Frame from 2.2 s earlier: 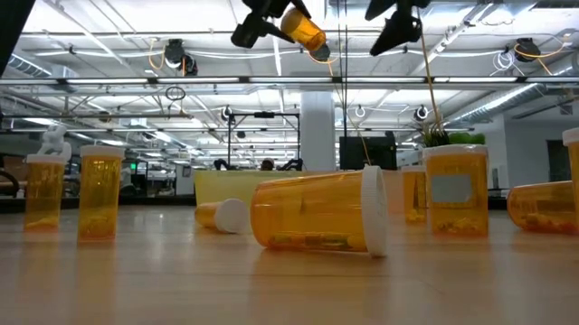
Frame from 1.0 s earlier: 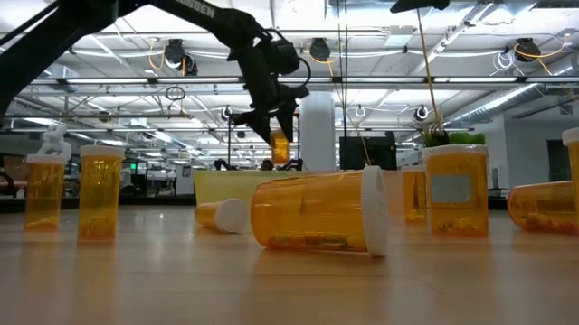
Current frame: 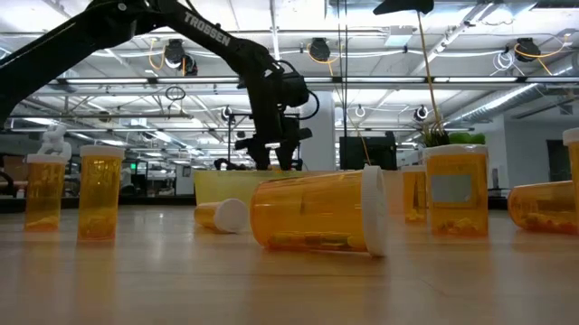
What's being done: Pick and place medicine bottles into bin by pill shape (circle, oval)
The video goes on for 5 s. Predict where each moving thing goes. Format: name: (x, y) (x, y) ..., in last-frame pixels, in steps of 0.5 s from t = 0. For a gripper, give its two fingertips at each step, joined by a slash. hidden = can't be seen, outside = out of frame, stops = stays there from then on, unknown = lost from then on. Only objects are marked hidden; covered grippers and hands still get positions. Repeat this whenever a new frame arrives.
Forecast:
amber bottle with oval pills: (319, 212) (319, 212) (319, 212) (319, 212) (319, 212) (319, 212) (319, 212) (319, 212) (319, 212) (317, 181) (311, 90)
robot's left gripper: (272, 178)/(288, 177) (269, 189)/(285, 188) (259, 179)/(283, 179) (265, 114)/(289, 106) (276, 34)/(295, 0) (271, 12)/outside (321, 17)/outside (328, 170)/(289, 170) (334, 232)/(296, 252) (332, 212)/(317, 217) (315, 39)/(319, 6)
robot's right gripper: outside/(373, 23) outside/(373, 23) outside/(373, 23) outside/(384, 23) outside/(410, 24) outside/(420, 14) outside/(432, 9) outside/(435, 13) outside/(436, 17) outside/(433, 19) outside/(423, 14)

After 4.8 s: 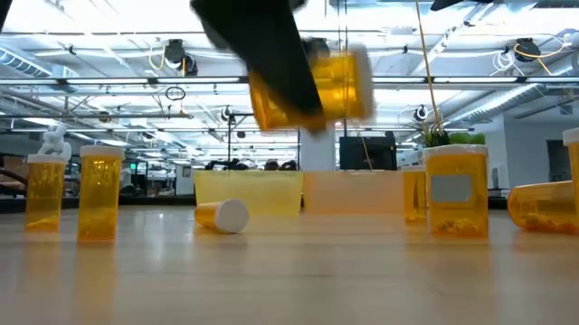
amber bottle with oval pills: (311, 90) hidden hidden hidden hidden hidden hidden hidden hidden (404, 183) (365, 211)
amber bottle with gray label: (457, 190) (457, 190) (457, 190) (457, 190) (457, 190) (457, 190) (457, 190) (457, 190) (457, 190) (536, 209) hidden
robot's left gripper: (316, 122)/(308, 101) outside outside outside outside outside outside outside outside outside outside
robot's right gripper: outside/(431, 20) outside outside outside outside outside outside outside outside outside outside

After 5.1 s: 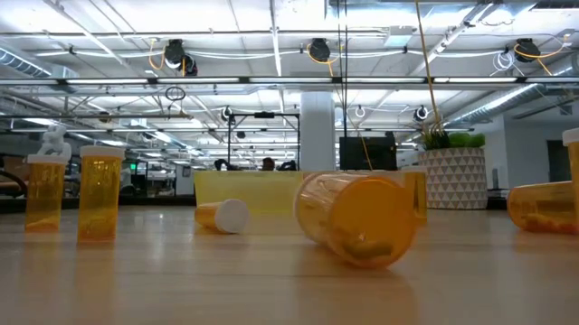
amber bottle with oval pills: (355, 218) (406, 218) (437, 218) (439, 218) (441, 218) (441, 218) (437, 217) (420, 216) (404, 215) (398, 213) (390, 146)
robot's left gripper: outside outside outside outside outside (363, 69)/(449, 2) (368, 175)/(453, 122) (368, 233)/(463, 185) (360, 246)/(431, 216) (368, 242)/(428, 216) (377, 183)/(426, 156)
robot's right gripper: outside outside outside outside/(404, 1) outside/(428, 7) outside/(433, 8) stops

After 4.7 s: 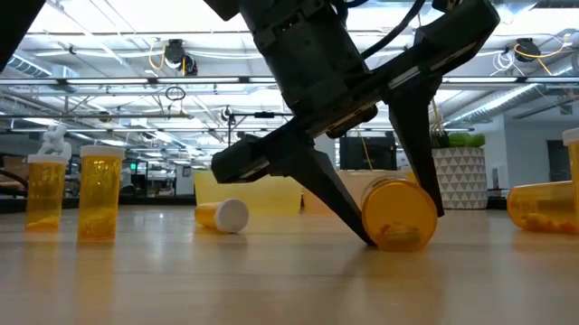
amber bottle with oval pills: (399, 213) (384, 102) (372, 13) hidden hidden hidden hidden hidden hidden hidden hidden
robot's left gripper: (372, 237)/(427, 212) (381, 119)/(421, 90) (358, 20)/outside outside outside outside outside outside outside outside outside
robot's right gripper: outside/(434, 9) outside/(438, 2) outside outside outside outside outside outside outside outside outside

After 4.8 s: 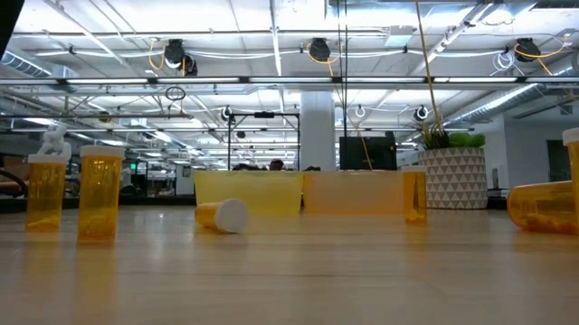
amber bottle with oval pills: hidden hidden hidden hidden hidden hidden (320, 6) (287, 83) (253, 160) hidden hidden
robot's left gripper: outside outside outside outside outside outside (310, 9)/outside (267, 103)/(283, 100) (250, 154)/(264, 155) (243, 177)/(256, 180) (239, 181)/(254, 184)
robot's right gripper: outside outside outside outside outside outside outside outside outside/(386, 1) outside/(370, 1) outside/(366, 0)

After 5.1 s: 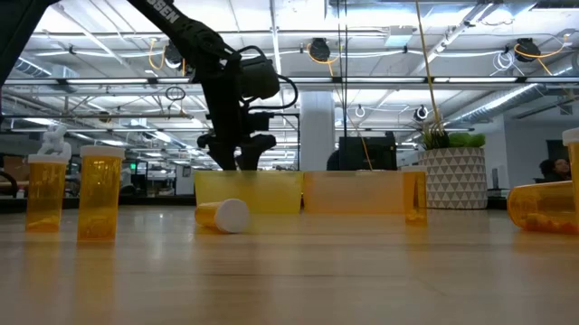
amber bottle with round pills: (557, 208) (557, 208) (557, 208) (557, 208) (557, 208) (557, 208) (556, 204) (552, 189) (543, 139) (528, 27) hidden
robot's left gripper: (237, 180)/(254, 185) (237, 155)/(259, 157) (254, 101)/(274, 87) (258, 89)/(274, 71) (257, 87)/(274, 68) (256, 83)/(273, 63) (256, 83)/(274, 63) (271, 73)/(290, 49) (293, 51)/(312, 20) outside outside
robot's right gripper: outside/(366, 0) outside/(370, 3) outside/(456, 42) (501, 27)/(552, 73) (560, 95)/outside (577, 194)/outside outside outside outside outside outside

